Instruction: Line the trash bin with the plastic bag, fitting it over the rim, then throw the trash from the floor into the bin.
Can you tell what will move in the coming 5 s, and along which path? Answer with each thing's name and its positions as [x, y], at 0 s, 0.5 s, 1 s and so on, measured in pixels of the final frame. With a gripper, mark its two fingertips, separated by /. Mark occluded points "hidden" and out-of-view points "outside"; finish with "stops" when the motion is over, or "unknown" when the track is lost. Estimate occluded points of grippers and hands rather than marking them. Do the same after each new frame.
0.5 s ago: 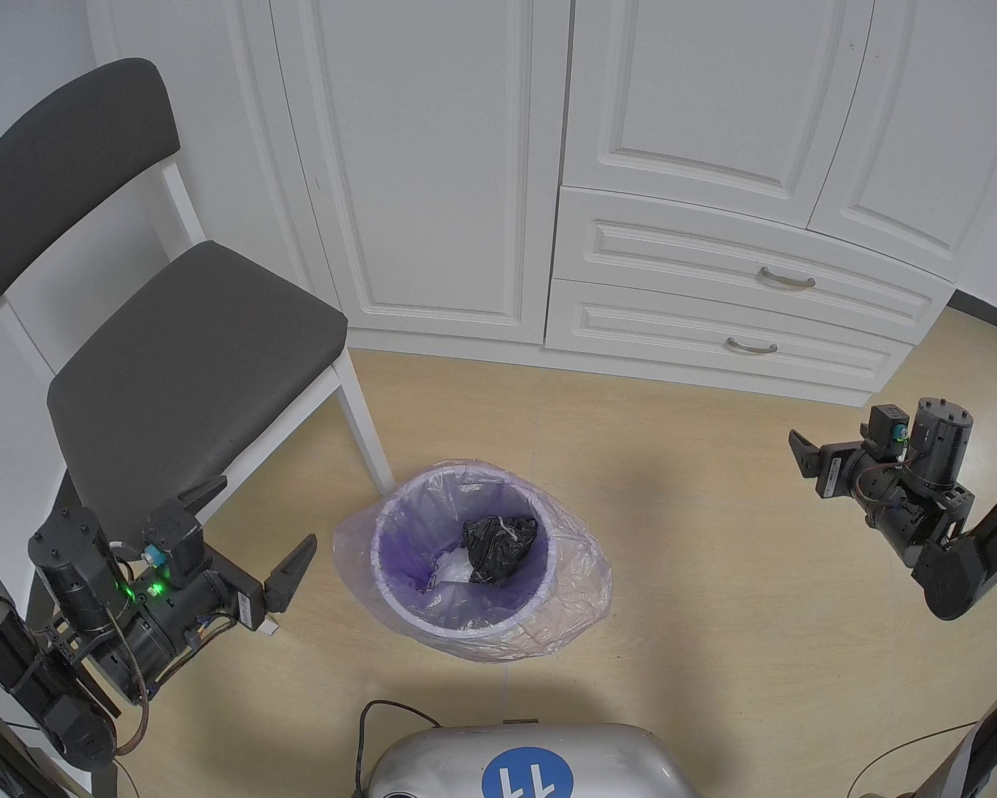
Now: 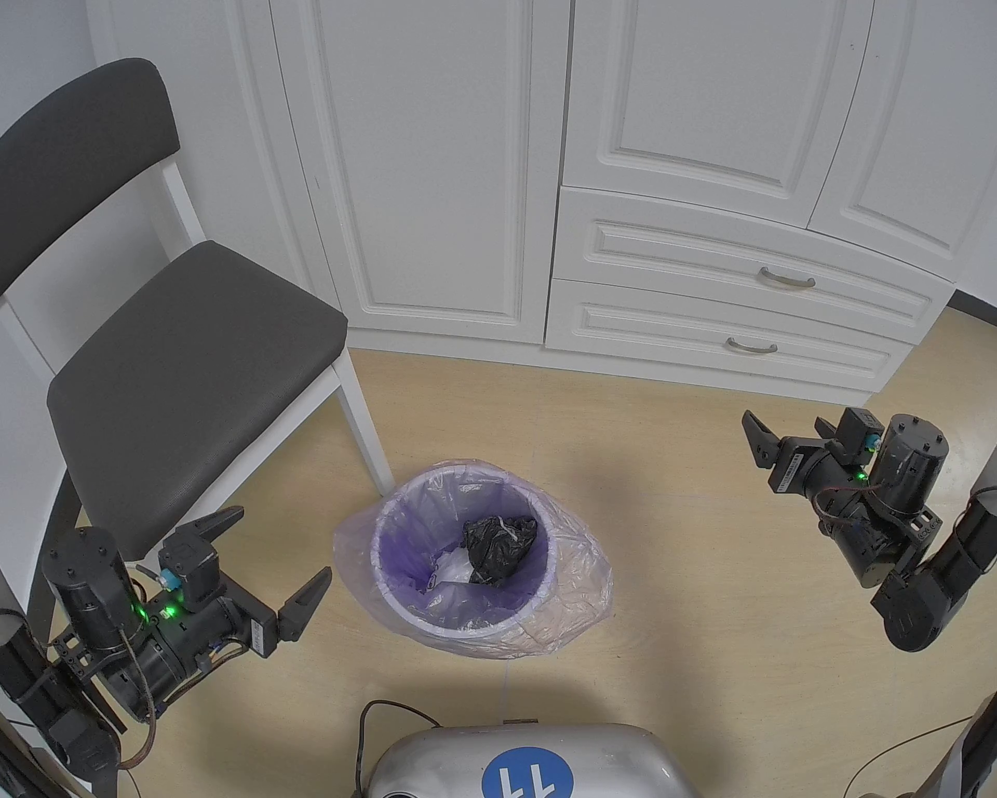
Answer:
robot's left gripper: [240, 512]/[325, 569] [148, 337]/[244, 366] [86, 219]/[170, 208] outside/[18, 179] outside outside outside outside [13, 652]/[78, 675] [38, 667]/[107, 698] [42, 668]/[113, 704]
robot's right gripper: [750, 416]/[817, 422] [773, 387]/[847, 388] [865, 235]/[933, 259] outside outside outside outside outside outside [968, 640]/outside [951, 655]/outside

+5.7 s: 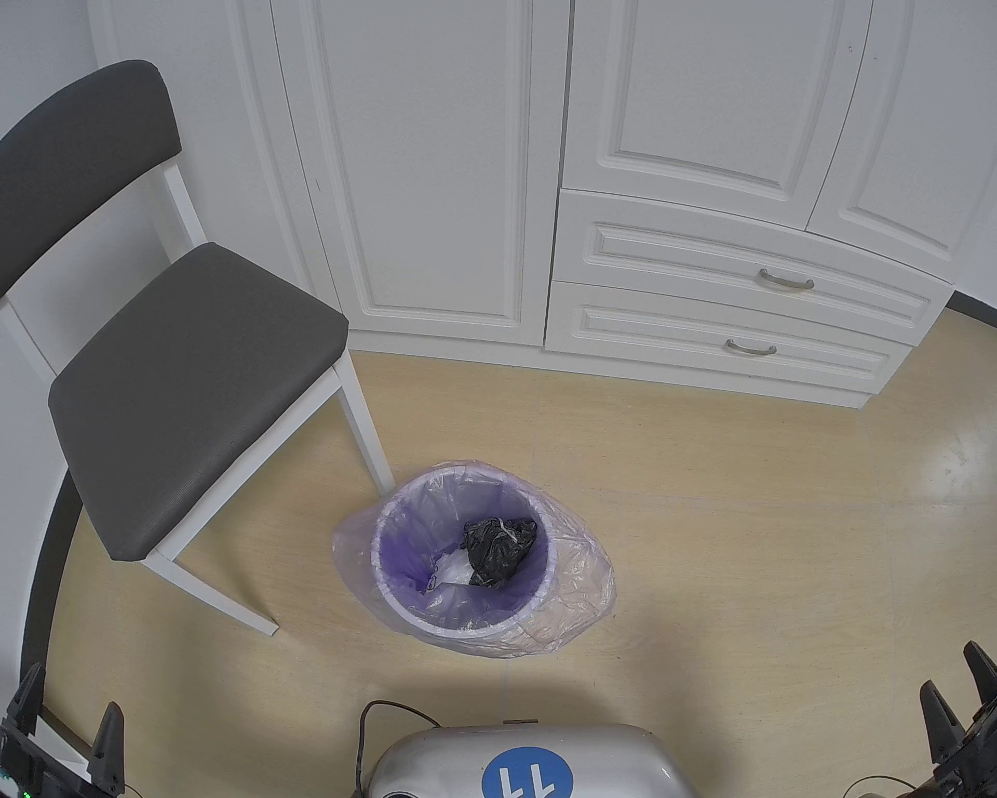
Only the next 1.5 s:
robot's right gripper: [927, 685]/[967, 647] [957, 650]/outside [922, 686]/[978, 646] [925, 682]/[980, 644]

